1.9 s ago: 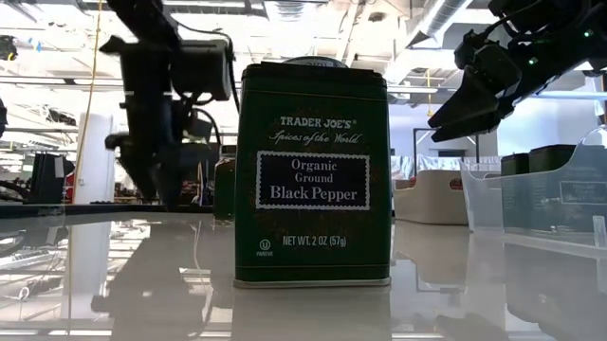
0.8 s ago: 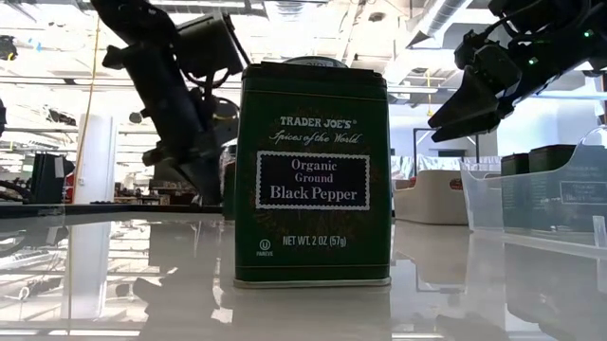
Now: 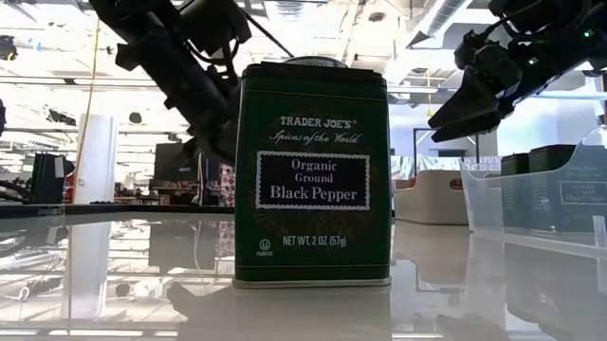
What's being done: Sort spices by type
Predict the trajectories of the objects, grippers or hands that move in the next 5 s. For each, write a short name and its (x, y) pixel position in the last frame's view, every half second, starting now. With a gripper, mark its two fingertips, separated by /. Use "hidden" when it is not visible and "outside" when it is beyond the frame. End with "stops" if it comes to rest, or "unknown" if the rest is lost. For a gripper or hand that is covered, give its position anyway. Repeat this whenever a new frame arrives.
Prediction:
robot's left gripper: (263, 177)/(263, 177) (221, 141)/(221, 141) (179, 108)/(179, 108) (164, 125)/(164, 125) (165, 138)/(165, 138) (169, 140)/(169, 140) (174, 134)/(174, 134) (174, 134)/(174, 134) (174, 136)/(174, 136) (173, 143)/(173, 143) (173, 143)/(173, 143)
robot's right gripper: (429, 126)/(433, 140) (435, 135)/(439, 147) (433, 132)/(437, 145) (431, 129)/(435, 143) (417, 112)/(425, 132) (402, 96)/(411, 118) (307, 92)/(322, 102) (266, 117)/(280, 126) (264, 147)/(279, 154) (270, 184)/(281, 185) (269, 182)/(274, 183)

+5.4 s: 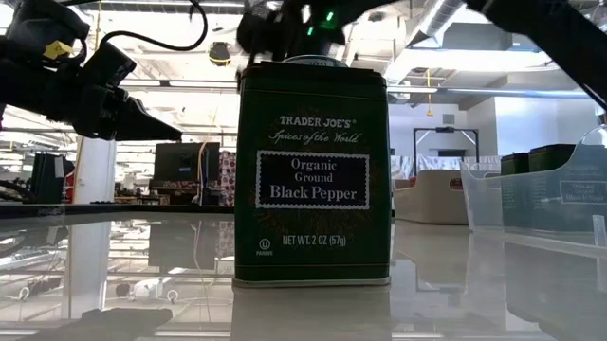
robot's right gripper: (270, 166)/(274, 167) (300, 116)/(302, 121) (308, 153)/(307, 155) (309, 164)/(307, 165) (306, 176)/(304, 176) (310, 177)/(308, 177) (309, 177)/(306, 177) (301, 174)/(298, 173) (302, 175)/(300, 174) (300, 173)/(297, 172) (296, 138)/(297, 143)

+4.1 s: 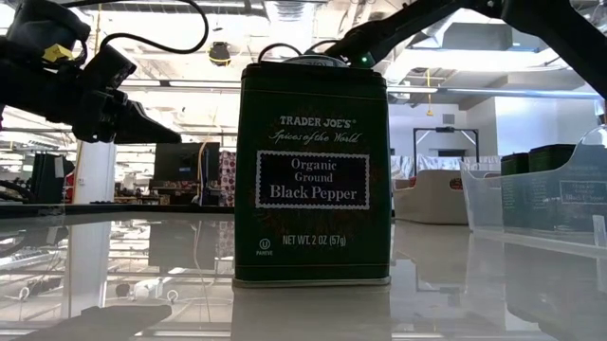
robot's left gripper: (171, 148)/(171, 148) (171, 148)/(171, 148) (171, 148)/(171, 148) (171, 149)/(171, 149) (172, 145)/(172, 145) (180, 127)/(180, 127) (180, 125)/(180, 125) (180, 125)/(179, 121) (179, 131)/(176, 118) (181, 92)/(177, 72) (107, 29)/outside
robot's right gripper: (302, 175)/(300, 174) (299, 173)/(296, 171) (299, 129)/(303, 136) (349, 110)/(353, 123) (389, 114)/(397, 127) (398, 123)/(402, 141) (397, 124)/(400, 140) (398, 125)/(400, 140) (399, 127)/(401, 141) (402, 130)/(403, 144) (417, 147)/(418, 158)

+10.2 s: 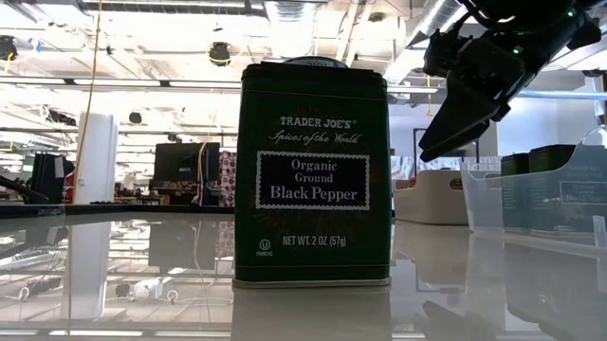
robot's left gripper: outside outside (173, 103)/(168, 96) (284, 156)/(283, 151) (312, 188)/(312, 185) (309, 186)/(309, 181) (297, 137)/(294, 129) (219, 126)/(211, 118) (179, 160)/(169, 152) (183, 157)/(173, 151) (183, 157)/(173, 151)
robot's right gripper: (421, 147)/(423, 159) (421, 147)/(423, 159) (422, 147)/(423, 159) (446, 170)/(448, 178) (464, 183)/(467, 187) (464, 183)/(467, 187) (446, 169)/(449, 174) (399, 136)/(410, 148) (371, 114)/(385, 129) stops

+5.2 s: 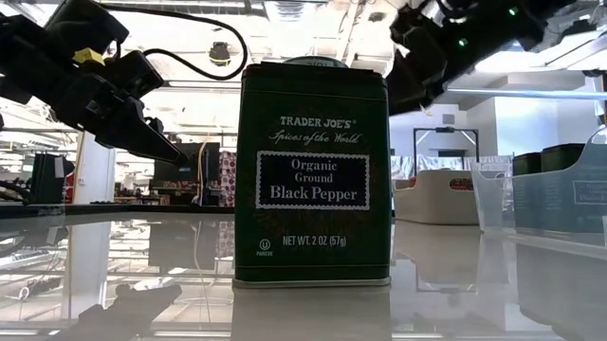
green black pepper tin: hidden hidden hidden hidden hidden hidden hidden hidden (514, 27) hidden (602, 125)
robot's right gripper: (363, 109)/(369, 118) (326, 118)/(326, 123) (317, 155)/(317, 158) (324, 155)/(324, 161) (342, 195)/(339, 195) (335, 168)/(332, 171) (333, 170)/(332, 171) (339, 167)/(337, 168) (440, 47)/(431, 57) outside outside

